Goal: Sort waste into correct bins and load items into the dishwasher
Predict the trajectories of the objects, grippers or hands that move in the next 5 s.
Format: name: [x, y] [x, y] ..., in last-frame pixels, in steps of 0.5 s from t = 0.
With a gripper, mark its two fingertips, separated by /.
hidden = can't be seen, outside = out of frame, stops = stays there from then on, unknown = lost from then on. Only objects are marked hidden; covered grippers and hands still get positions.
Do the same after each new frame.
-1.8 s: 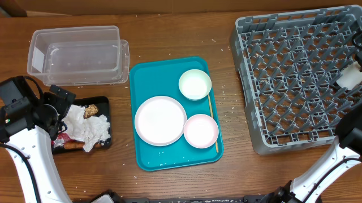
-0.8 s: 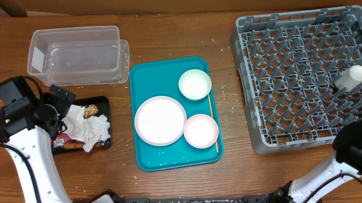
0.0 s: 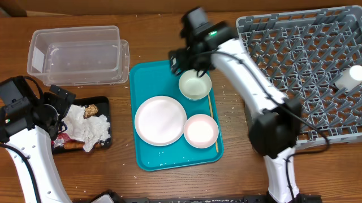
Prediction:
white bowl: [195, 85] [195, 84] [195, 83] [236, 53] [288, 28] [318, 28] [315, 34] [318, 37] [322, 48] [321, 55] [321, 55]
robot's right gripper: [171, 71]/[197, 68] [175, 87]/[185, 86] [179, 86]/[180, 86] [190, 56]/[190, 56] [306, 13]/[306, 13] [324, 19]/[324, 19] [316, 28]/[316, 28] [325, 31]/[325, 32] [349, 34]/[350, 39] [361, 31]/outside [332, 35]/[334, 36]

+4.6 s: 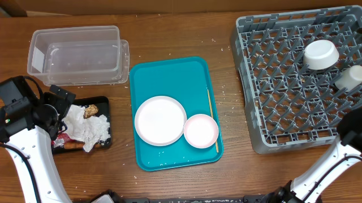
robot's right gripper: [357, 31]/[360, 36] [331, 41]/[333, 42] [338, 56]/[339, 56] [332, 42]/[333, 42] [328, 50]/[328, 50] [340, 55]/[340, 55] [332, 36]/[336, 38] [249, 54]/[264, 58] [180, 118]/[208, 110] [187, 145]/[202, 140] [186, 153]/[199, 146]

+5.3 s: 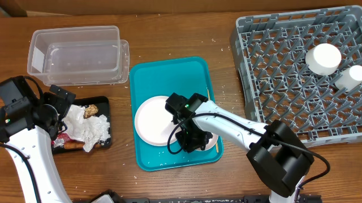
pink bowl: [201, 133] [204, 138] [217, 77] [300, 9] [298, 17] [295, 25] [301, 24] [302, 19] [293, 16] [293, 18] [292, 20]
robot's right gripper: [189, 152]/[195, 148] [190, 146]/[190, 146] [204, 73]/[204, 73] [300, 2]/[300, 2] [288, 12]/[288, 12] [296, 20]/[296, 20] [304, 22]/[304, 22] [308, 13]/[308, 13] [289, 11]/[289, 11] [293, 16]/[293, 16] [295, 14]/[295, 14]

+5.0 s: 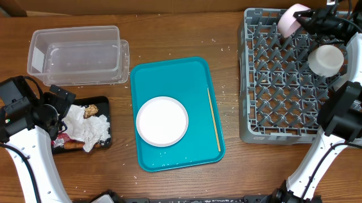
pink bowl: [292, 20] [290, 20] [291, 28] [295, 36] [293, 42] [293, 42] [293, 42] [294, 43] [295, 47] stops
robot's right gripper: [295, 14]/[295, 14] [289, 17]/[289, 17] [293, 20]/[294, 24] [322, 27]/[327, 35] [323, 22]/[326, 24] [294, 28]/[295, 28] [299, 30]/[299, 30] [297, 36]/[297, 36] [309, 38]/[309, 38] [277, 32]/[286, 36] [189, 62]/[214, 60]

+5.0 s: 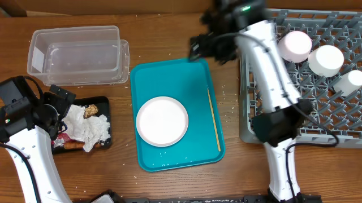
pale pink plate: [162, 121] [162, 121] [162, 119] [163, 116] [189, 93] [255, 38] [285, 20] [280, 28] [276, 33] [277, 30] hidden
robot's right gripper: [189, 62]/[214, 60] [175, 116]/[195, 108] [181, 121]/[190, 117] [185, 120]/[186, 120] [213, 74]/[213, 74] [302, 23]/[303, 23] [314, 27]/[314, 28] [306, 31]/[306, 31] [285, 33]/[295, 34] [263, 38]/[294, 43] [218, 69]/[246, 72]

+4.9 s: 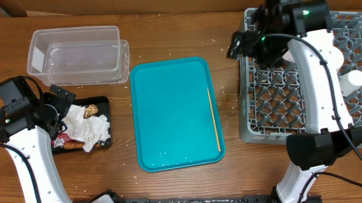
wooden chopstick: [214, 120] [214, 120] [214, 120] [214, 120] [212, 118] [210, 116] [207, 113] [235, 74] [258, 46] hidden hidden
robot's right gripper: [227, 59]/[255, 63] [193, 106]/[218, 103] [197, 119]/[220, 116] [189, 123]/[212, 118] [192, 117]/[214, 113] [200, 116]/[210, 114] [205, 116]/[205, 116] [228, 59]/[229, 59] [261, 31]/[262, 31] [251, 41]/[270, 42] [258, 52]/[286, 58]

